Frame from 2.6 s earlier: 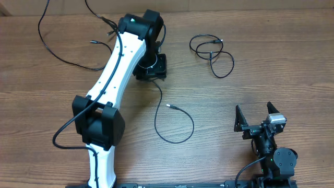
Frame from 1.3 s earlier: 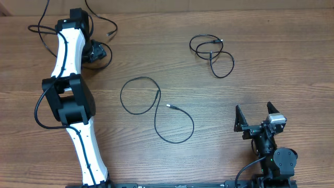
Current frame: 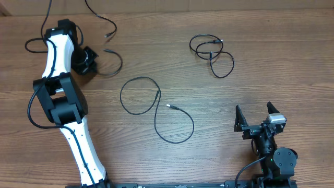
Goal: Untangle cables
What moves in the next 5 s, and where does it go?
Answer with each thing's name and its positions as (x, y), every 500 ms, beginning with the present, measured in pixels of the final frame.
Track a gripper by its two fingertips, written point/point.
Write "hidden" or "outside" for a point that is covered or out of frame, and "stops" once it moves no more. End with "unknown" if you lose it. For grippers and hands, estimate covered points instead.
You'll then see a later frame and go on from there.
long black cable: (81, 38) (92, 29) (98, 36) (100, 46) (100, 46) (100, 46) (100, 46) (100, 46) (99, 47) (84, 46) (62, 42)
robot's left gripper: (97, 70)/(97, 70) (105, 44)/(105, 44) (114, 52)/(129, 31) (105, 31)/(123, 10) (84, 36)/(111, 26) (63, 30)/(89, 20) (52, 49)/(71, 39) (58, 64)/(73, 55) (57, 66)/(67, 61) (52, 63)/(52, 63) (7, 34)/(7, 34)

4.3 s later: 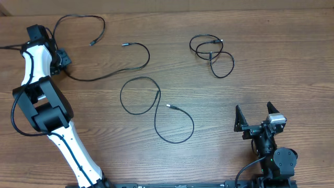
long black cable: (97, 49) (65, 41) (57, 42) (68, 46) (65, 50) (65, 50) (64, 49) (62, 48) (58, 39) (61, 37) (62, 38)
robot's left gripper: (63, 69)/(63, 69) (15, 40)/(15, 40) (13, 37)/(13, 37) (40, 47)/(41, 47) (74, 42)/(82, 35) (106, 47)/(120, 44) (112, 53)/(125, 54) (120, 52)/(120, 52) (104, 1)/(104, 1) (69, 10)/(79, 1) (58, 45)/(73, 34)

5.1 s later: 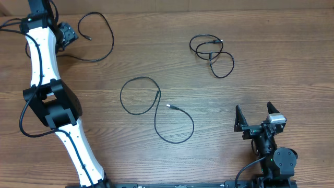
robot's left gripper: (58, 49)/(72, 38) (66, 63)/(80, 53) (65, 36)/(85, 18) (134, 58)/(160, 51) (143, 85)/(168, 86) (155, 107)/(176, 110) (152, 111)/(169, 114) (140, 105)/(162, 106) (145, 112)/(162, 111) (148, 114)/(163, 114) (149, 111)/(163, 111)

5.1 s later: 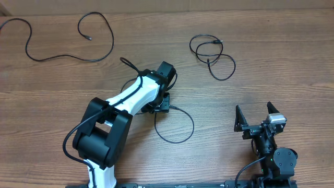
thin looped black cable: (157, 109) (157, 109) (157, 110) (151, 110) (136, 110) (121, 110) stops
robot's left gripper: (150, 110)/(162, 111) (149, 107)/(164, 108) (152, 106)/(159, 107) (154, 108)/(154, 108) (140, 102)/(140, 102) (89, 93)/(89, 93) (43, 91)/(44, 91) (45, 74)/(50, 69) (105, 89)/(125, 79) (160, 100)/(181, 104) (170, 112)/(190, 117)

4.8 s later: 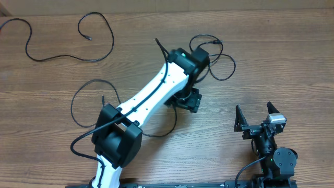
thin looped black cable: (121, 110) (121, 110) (121, 110) (110, 107) (86, 106) (73, 101) (69, 99) (50, 91) (46, 90) stops
robot's left gripper: (170, 106)/(191, 112) (170, 121)/(183, 124) (173, 122)/(176, 123) (156, 113)/(156, 113) (104, 109)/(104, 109) (71, 92)/(71, 92) (48, 94)/(48, 94) (8, 67)/(14, 62) (37, 87)/(50, 77) (70, 61)/(85, 47) (156, 39)/(182, 38)

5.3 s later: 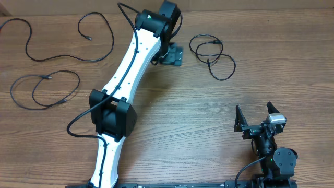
thin looped black cable: (45, 91) (45, 91) (45, 91) (45, 91) (35, 92) (26, 93) (26, 96) stops
robot's left gripper: (147, 63)/(173, 65) (85, 72)/(111, 67) (64, 93)/(89, 85) (73, 93)/(84, 90) (57, 89)/(57, 89) (26, 71)/(37, 67) (49, 91)/(71, 76) (69, 69)/(90, 53) (89, 48)/(114, 37) (95, 49)/(122, 42) (102, 49)/(128, 40)

